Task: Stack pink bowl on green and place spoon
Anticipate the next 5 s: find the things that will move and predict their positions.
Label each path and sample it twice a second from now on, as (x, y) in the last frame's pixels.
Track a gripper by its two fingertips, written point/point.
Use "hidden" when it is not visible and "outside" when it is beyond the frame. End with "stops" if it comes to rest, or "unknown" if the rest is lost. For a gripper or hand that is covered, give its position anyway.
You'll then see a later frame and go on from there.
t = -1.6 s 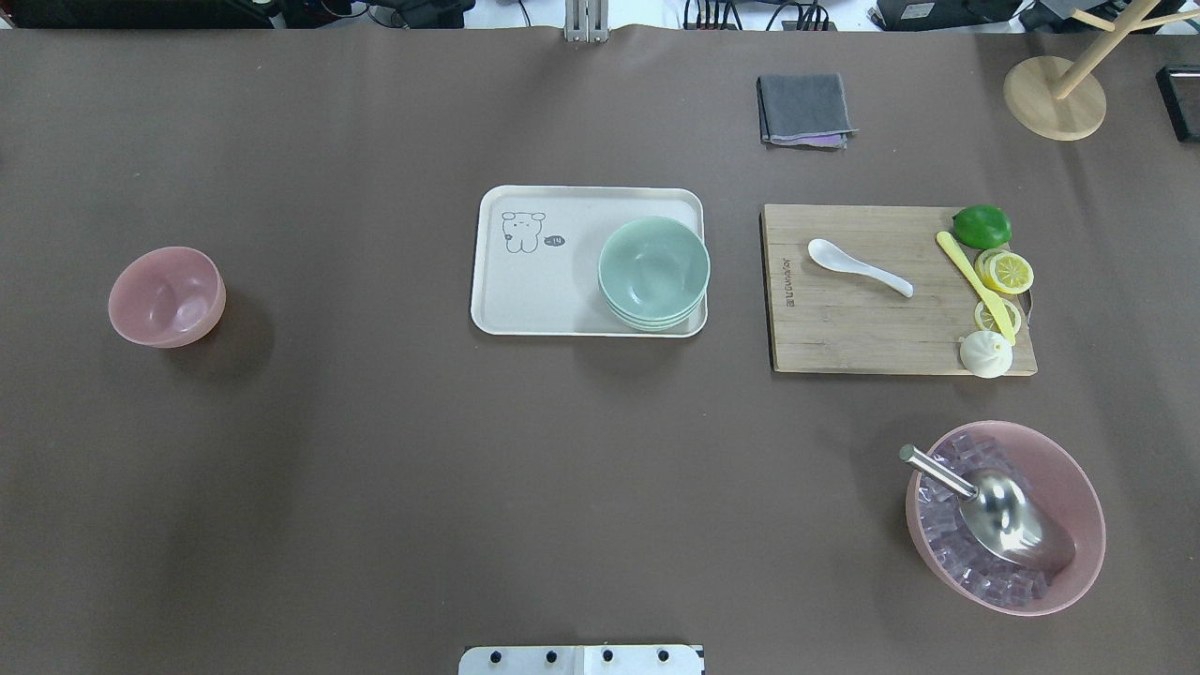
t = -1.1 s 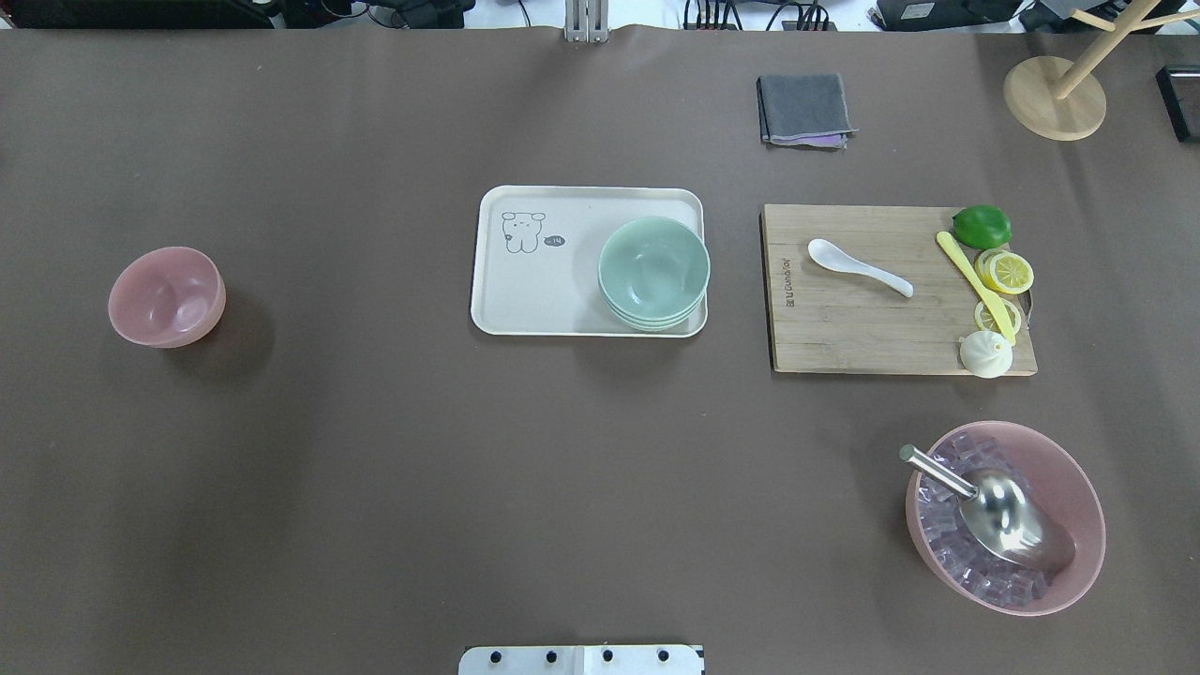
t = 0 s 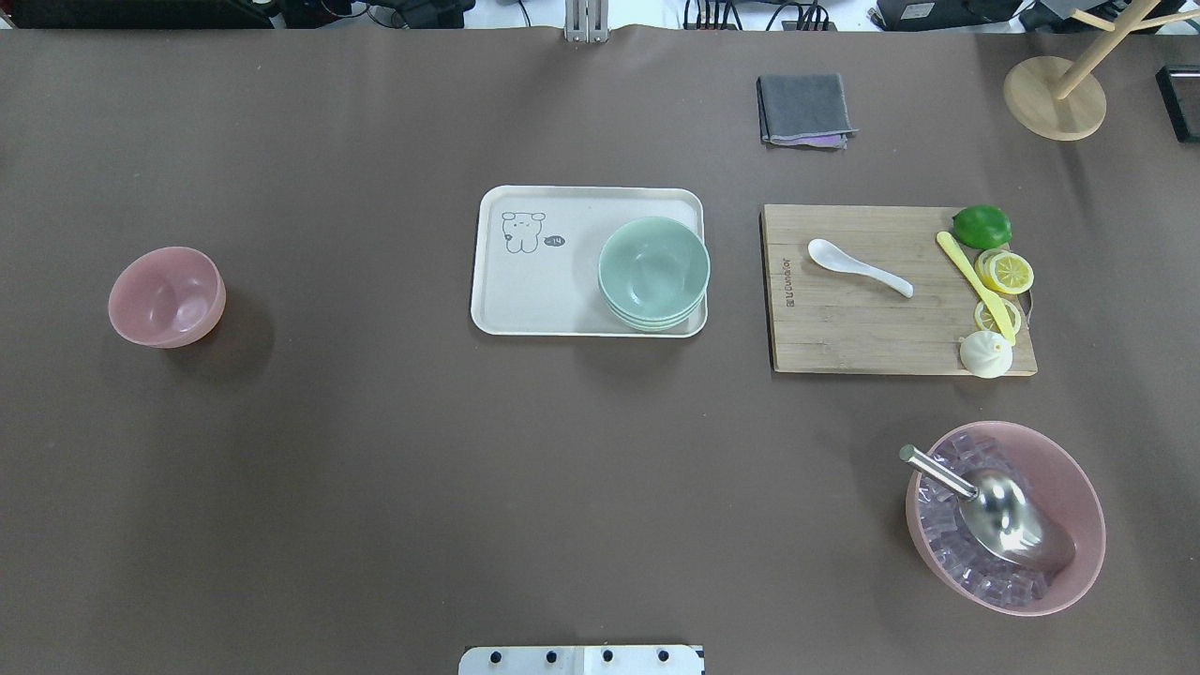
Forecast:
small pink bowl: (167, 296) (167, 296) (167, 296) (167, 296) (167, 296) (172, 295) (185, 293) (217, 277) (316, 216) (479, 214) (614, 214)
robot's left gripper: outside outside outside/(34, 262) (34, 266)/(96, 278) (66, 264)/(117, 274) (91, 276)/(133, 284) (125, 289)/(140, 292) (160, 278)/(162, 279) (254, 223)/(256, 222) (424, 229)/(427, 228) (556, 232)/(558, 231)
robot's right gripper: outside outside (1162, 276)/outside (1133, 278)/outside (1129, 278)/outside (1129, 278)/outside (1129, 278)/outside (1129, 278)/(1198, 266) (1128, 275)/(1198, 263) (1117, 262)/(1188, 250) (1113, 258)/(1184, 247)

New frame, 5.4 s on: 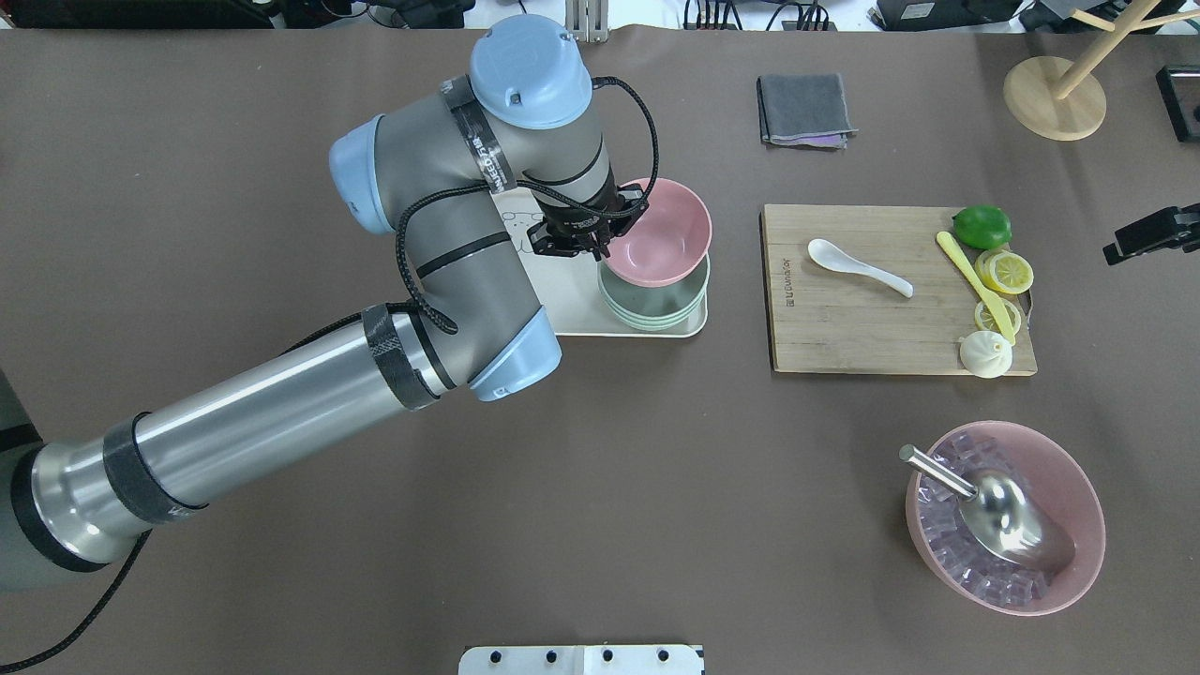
small pink bowl: (656, 232) (658, 257) stops
robot's left gripper: (598, 251)/(601, 250) (603, 273)/(605, 272) (606, 281)/(608, 281) (583, 276)/(626, 261) (428, 243)/(499, 229) (133, 204)/(200, 213) outside outside stops
robot's right gripper: (1111, 256)/(1181, 244) (1111, 256)/(1181, 244) (1110, 255)/(1180, 243) (1104, 247)/(1174, 235) (1059, 224)/(1126, 207) (946, 237)/(1007, 207) (883, 271)/(933, 229) (862, 294)/(898, 247) (867, 299)/(893, 254) (877, 284)/(890, 261) (883, 271)/(885, 268)

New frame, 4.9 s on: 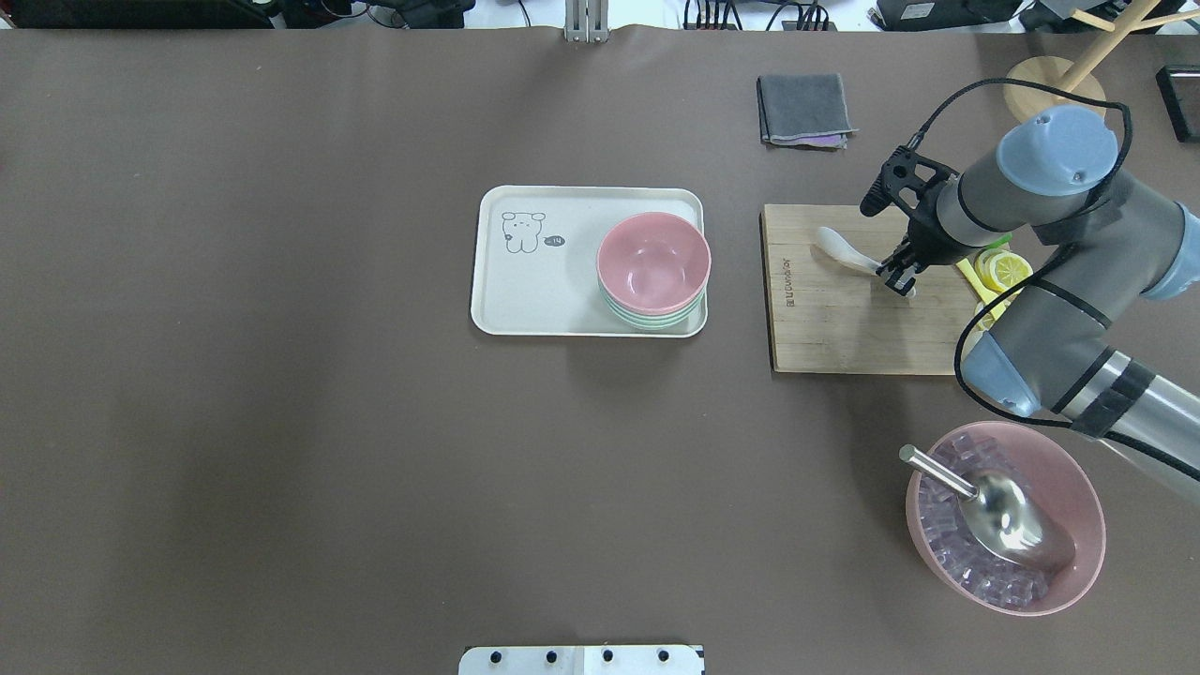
white soup spoon: (861, 259) (837, 224) (752, 191) hidden hidden hidden hidden (656, 287) stops
robot's right gripper: (883, 273)/(886, 270) (863, 240)/(866, 237) (751, 224)/(756, 223) (674, 283)/(680, 281) (667, 304)/(673, 303) (647, 304)/(699, 287) (676, 256)/(749, 235) (782, 189)/(858, 176) (978, 167)/(1052, 148) outside outside

